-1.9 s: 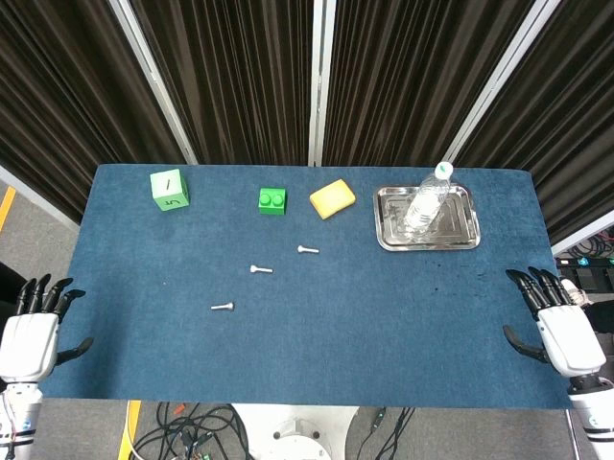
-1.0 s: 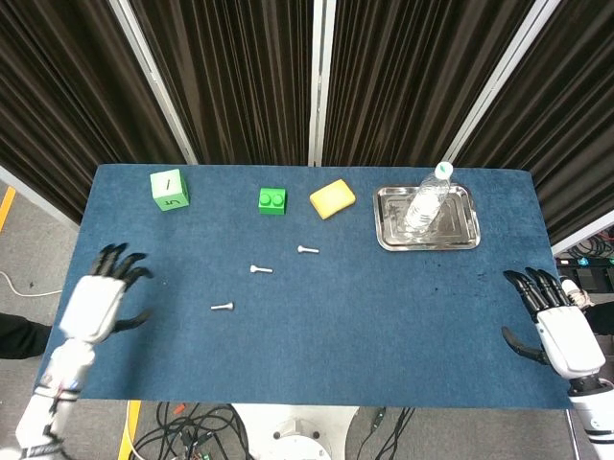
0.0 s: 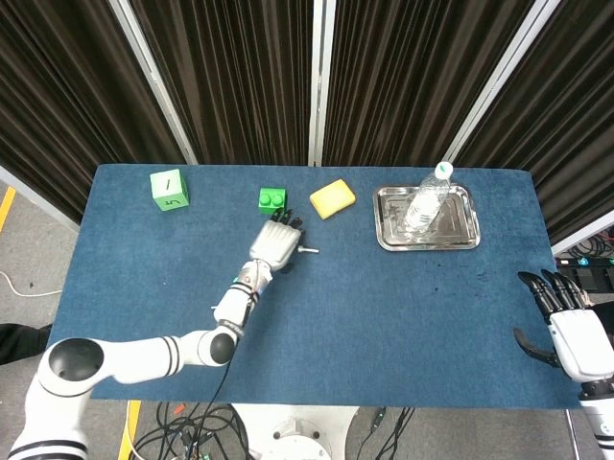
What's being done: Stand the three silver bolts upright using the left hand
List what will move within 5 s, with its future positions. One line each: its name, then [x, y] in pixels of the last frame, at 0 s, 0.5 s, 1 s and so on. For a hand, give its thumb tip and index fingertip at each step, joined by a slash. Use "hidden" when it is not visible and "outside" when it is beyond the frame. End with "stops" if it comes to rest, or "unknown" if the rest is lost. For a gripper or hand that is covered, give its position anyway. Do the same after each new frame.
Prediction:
left robot hand: [291, 266]/[302, 240] [303, 258]/[312, 233] [309, 256]/[317, 240] [311, 257]/[317, 241] [313, 257]/[319, 243] [316, 256]/[319, 245] [311, 255]/[315, 244] [308, 254]/[311, 243] [299, 251]/[303, 237] [278, 258]/[283, 238] [261, 273]/[266, 253]
right robot hand: [515, 329]/[519, 273] [520, 330]/[524, 273] [525, 331]/[531, 273] [526, 331]/[531, 274] [527, 331]/[533, 274] [527, 332]/[532, 275] [527, 333]/[532, 275] [525, 333]/[531, 275] [523, 332]/[528, 275] [517, 332]/[520, 274] [512, 332]/[514, 275]

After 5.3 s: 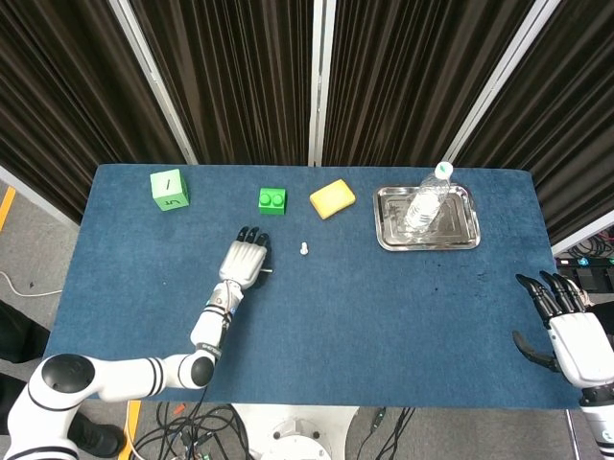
left robot hand: [262, 273]/[267, 258] [266, 274]/[268, 264] [273, 274]/[275, 264] [271, 271]/[272, 262] [263, 268]/[265, 258] [263, 268]/[265, 256] [240, 290]/[243, 272] [213, 315]/[217, 291] [215, 316]/[216, 300] [213, 311]/[214, 302] [209, 303]/[211, 294]

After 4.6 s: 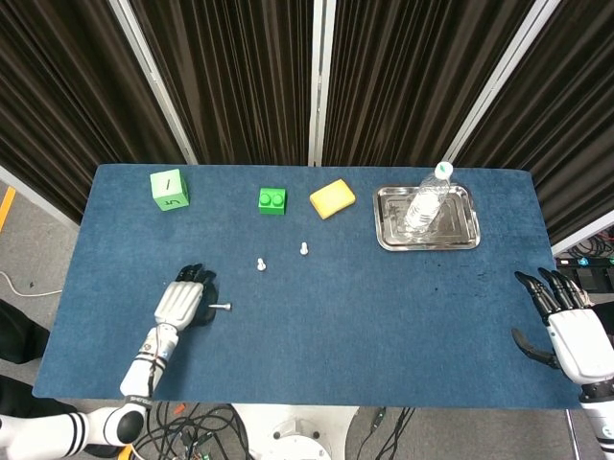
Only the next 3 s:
left robot hand: [212, 310]/[213, 302] [208, 301]/[211, 292] [213, 299]/[216, 289] [219, 298]/[223, 289] [223, 299]/[228, 287] [180, 295]/[180, 268] [122, 288]/[113, 242]

